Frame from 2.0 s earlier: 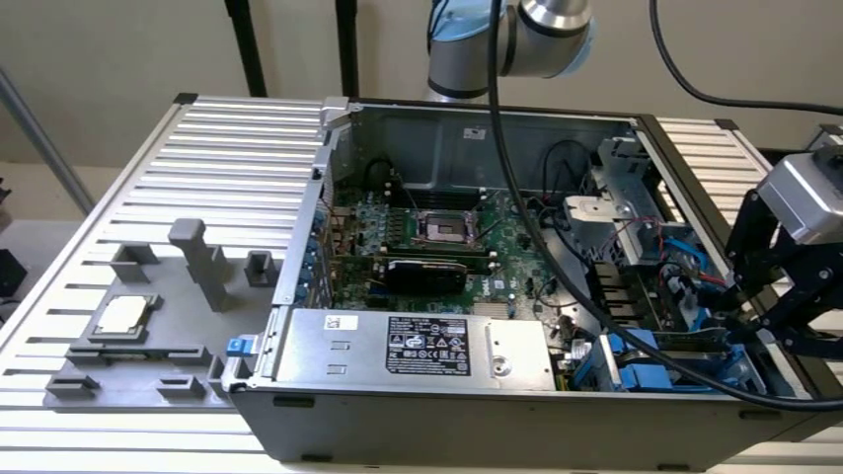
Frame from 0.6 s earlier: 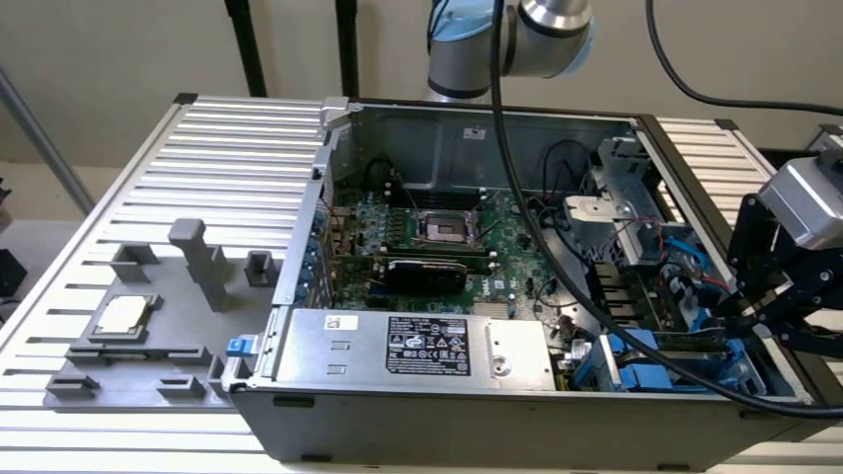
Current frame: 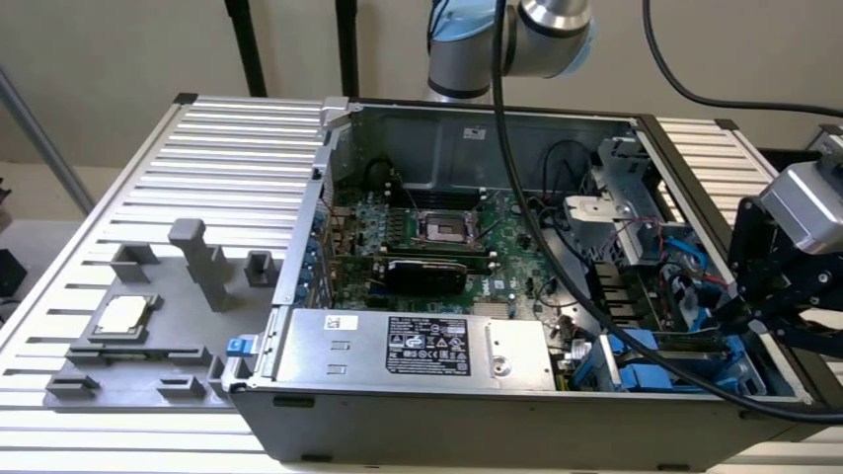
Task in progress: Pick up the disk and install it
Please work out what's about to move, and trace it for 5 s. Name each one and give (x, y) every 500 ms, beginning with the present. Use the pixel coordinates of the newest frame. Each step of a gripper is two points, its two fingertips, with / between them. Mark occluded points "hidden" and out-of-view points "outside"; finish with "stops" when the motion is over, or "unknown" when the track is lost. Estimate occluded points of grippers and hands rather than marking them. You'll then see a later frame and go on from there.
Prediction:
black robot gripper: (709, 315)/(721, 329) (700, 317)/(711, 330) (691, 318)/(701, 330) (681, 319)/(690, 330) (678, 320)/(687, 331) (675, 321)/(684, 332) (673, 321)/(681, 333) (671, 322)/(679, 334) stops

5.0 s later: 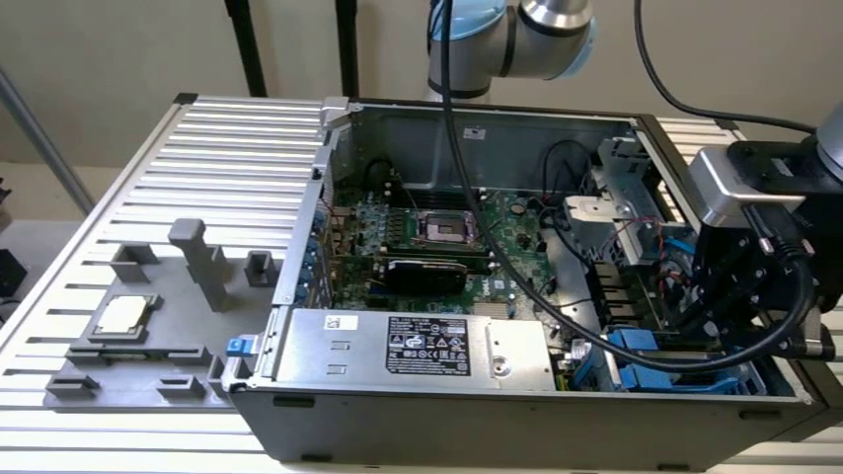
black robot gripper: (666, 324)/(673, 336) (666, 324)/(672, 336) (665, 324)/(672, 336) (664, 324)/(671, 336) (664, 324)/(670, 336) (665, 324)/(672, 336) (666, 324)/(673, 336) (664, 323)/(670, 334) (648, 321)/(655, 334) (636, 319)/(643, 332) (635, 319)/(641, 332)

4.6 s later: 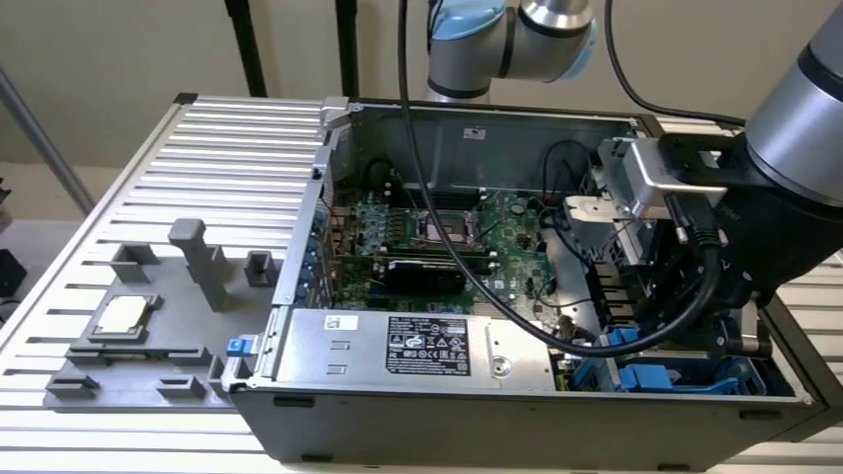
black robot gripper: (635, 319)/(641, 332) (635, 319)/(641, 332) (635, 317)/(642, 330) (636, 313)/(643, 327) (648, 291)/(655, 304) (657, 284)/(665, 299) (667, 279)/(676, 297) (677, 274)/(688, 298) (680, 273)/(691, 298) stops

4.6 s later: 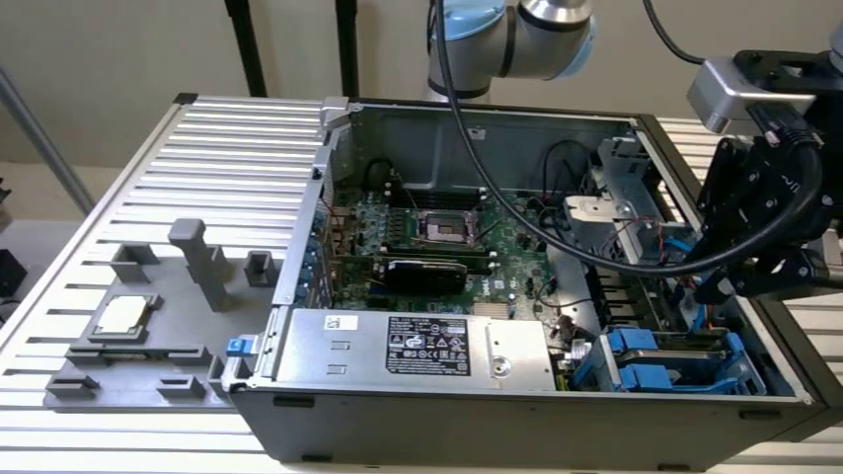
black robot gripper: (684, 273)/(695, 298) (683, 274)/(694, 298) (683, 276)/(693, 298) (683, 277)/(692, 298) (682, 279)/(690, 298) (678, 284)/(686, 302) (673, 289)/(680, 308) (668, 295)/(674, 313) (666, 304)/(673, 322) (664, 312)/(671, 328) (663, 317)/(669, 333)

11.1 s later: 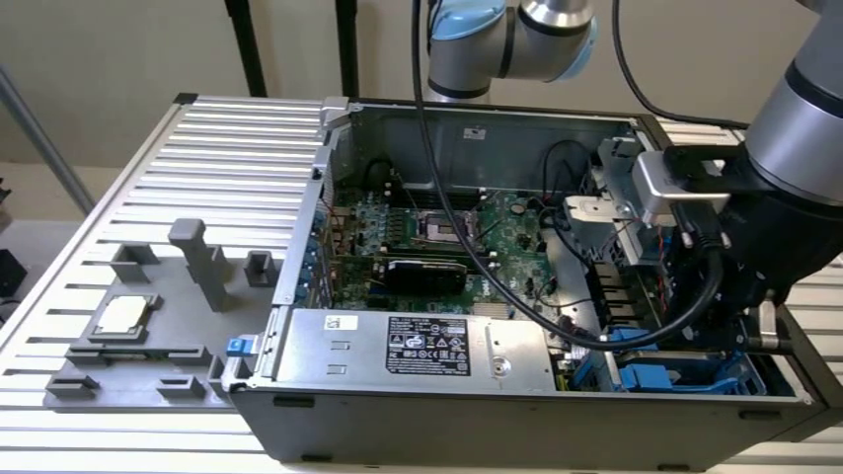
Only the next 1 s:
black robot gripper: (660, 332)/(666, 346) (657, 323)/(664, 340) (655, 313)/(661, 333)

